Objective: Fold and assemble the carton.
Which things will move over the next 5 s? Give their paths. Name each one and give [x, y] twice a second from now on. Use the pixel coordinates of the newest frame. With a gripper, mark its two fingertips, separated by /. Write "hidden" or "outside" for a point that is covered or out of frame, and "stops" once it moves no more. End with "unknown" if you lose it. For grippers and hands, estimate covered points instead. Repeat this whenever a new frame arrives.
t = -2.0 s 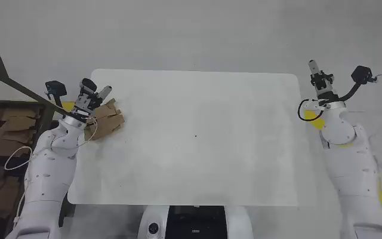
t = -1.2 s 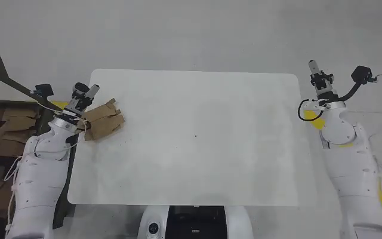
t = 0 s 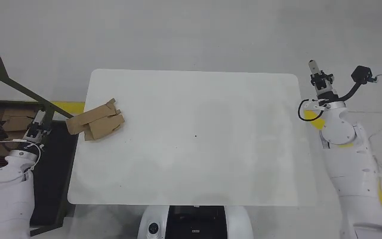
brown cardboard carton: [98, 120] [98, 120] [98, 120] [98, 120] [97, 116] [97, 106] [105, 90] [144, 89] [181, 99] [190, 106] [200, 113]
robot's left gripper: [44, 125]/[42, 110] [56, 131]/[57, 116] [65, 127]/[67, 113] [70, 121]/[71, 116] [65, 112]/[65, 112] [61, 97]/[60, 97] [73, 74]/[73, 74] [118, 68]/[118, 67] [162, 72]/[161, 72] [188, 85]/[188, 85] [188, 86]/[188, 85]

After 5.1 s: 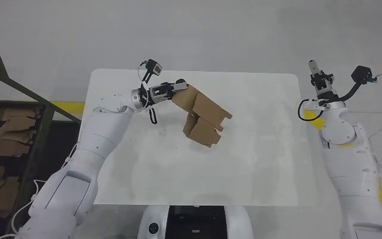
brown cardboard carton: [202, 115] [202, 115] [202, 115] [202, 115] [202, 115] [203, 114] [207, 113] [211, 112] [213, 109] [214, 104] [214, 99]
robot's left gripper: [188, 86]/[188, 85] [188, 86]/[188, 85] [188, 86]/[188, 85] [188, 86]/[188, 85] [188, 86]/[188, 85] [188, 86]/[188, 85] [188, 86]/[188, 85] [190, 88]/[185, 83] [187, 91]/[179, 82] stops
robot's right gripper: [311, 61]/[323, 73] [295, 68]/[306, 79] [257, 91]/[260, 99] [242, 99]/[240, 106] [231, 110]/[229, 114] [220, 112]/[218, 113] [222, 111]/[221, 112] [227, 110]/[227, 110] [243, 101]/[243, 102] [235, 103]/[235, 103] [238, 101]/[238, 101]

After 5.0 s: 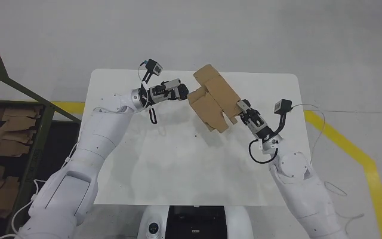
brown cardboard carton: [214, 99] [213, 94] [212, 94] [212, 100] [211, 114] [210, 127] [211, 133] [220, 118] [231, 108] [233, 106] [233, 105]
robot's left gripper: [188, 91]/[179, 82] [196, 101]/[190, 88] [203, 100]/[201, 91] [203, 95]/[203, 94] [198, 107]/[198, 107] [201, 124]/[201, 124] [201, 131]/[201, 131] [196, 112]/[197, 104] [193, 103]/[188, 90] [201, 105]/[195, 89] [203, 103]/[195, 86]
robot's right gripper: [238, 101]/[238, 101] [236, 98]/[236, 99] [234, 100]/[234, 100] [239, 96]/[238, 100] [254, 101]/[244, 108] [241, 118]/[228, 124] [224, 122]/[221, 124] [231, 112]/[230, 112] [247, 105]/[247, 105] stops

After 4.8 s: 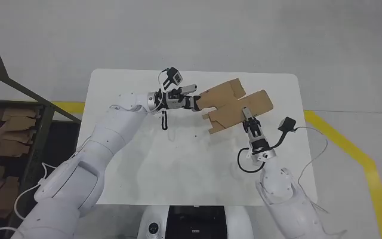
brown cardboard carton: [233, 106] [233, 105] [233, 104] [233, 103] [234, 102] [234, 102] [234, 101] [232, 99] [215, 105] [216, 120] [217, 125]
robot's left gripper: [203, 104]/[195, 87] [203, 102]/[194, 85] [204, 100]/[199, 85] [206, 101]/[202, 87] [210, 101]/[210, 94] [209, 101]/[211, 96] [209, 97]/[210, 95] [208, 95]/[208, 95] [204, 98]/[204, 98] [207, 113]/[207, 113] [207, 118]/[207, 118]
robot's right gripper: [244, 107]/[244, 107] [245, 106]/[245, 107] [245, 106]/[245, 106] [243, 105]/[243, 105] [243, 105]/[243, 105] [243, 104]/[243, 104] [243, 104]/[243, 104] [246, 101]/[246, 103] [272, 94]/[263, 105] [266, 98]/[248, 103] [262, 109]/[241, 112]

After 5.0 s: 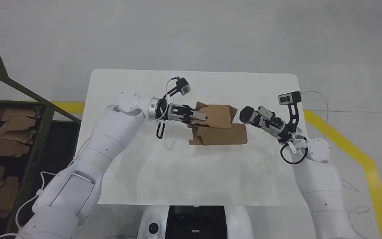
brown cardboard carton: [217, 125] [218, 127] [219, 128] [220, 130] [220, 132] [224, 135] [223, 135] [222, 135] [223, 133] [225, 131] [223, 133]
robot's left gripper: [207, 118]/[207, 118] [209, 120]/[209, 120] [210, 122]/[210, 122] [211, 124]/[211, 124] [211, 126]/[211, 126] [211, 127]/[211, 127] [209, 126]/[206, 118] [209, 123]/[203, 112] [215, 121]/[213, 116] [208, 110]/[203, 105] [206, 111]/[202, 104]
robot's right gripper: [262, 109]/[241, 112] [254, 114]/[237, 116] [245, 117]/[233, 119] [235, 122]/[228, 124] [228, 126]/[224, 128] [226, 130]/[225, 130] [226, 128]/[226, 128] [223, 128]/[223, 128] [219, 129]/[219, 129] [225, 124]/[225, 124] [223, 128]/[223, 128]

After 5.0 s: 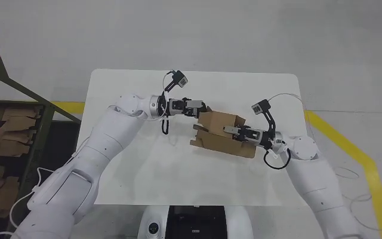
brown cardboard carton: [223, 133] [215, 140] [220, 131] [224, 122] [227, 113] [228, 109] [227, 109] [227, 110] [224, 117] [221, 125] [220, 127]
robot's left gripper: [206, 111]/[202, 104] [209, 110]/[204, 102] [206, 109]/[201, 100] [207, 113]/[203, 104] [210, 115]/[205, 106] [210, 115]/[206, 106] [210, 115]/[206, 106] [209, 114]/[205, 105] [203, 107]/[200, 99] [205, 111]/[205, 108] [207, 109]/[208, 109]
robot's right gripper: [223, 128]/[223, 128] [216, 135]/[216, 135] [221, 125]/[221, 125] [226, 116]/[226, 116] [229, 106]/[229, 106] [229, 103]/[228, 103] [225, 108]/[225, 108] [224, 110]/[224, 110] [225, 113]/[225, 113] [221, 120]/[221, 120] [220, 123]/[219, 123]

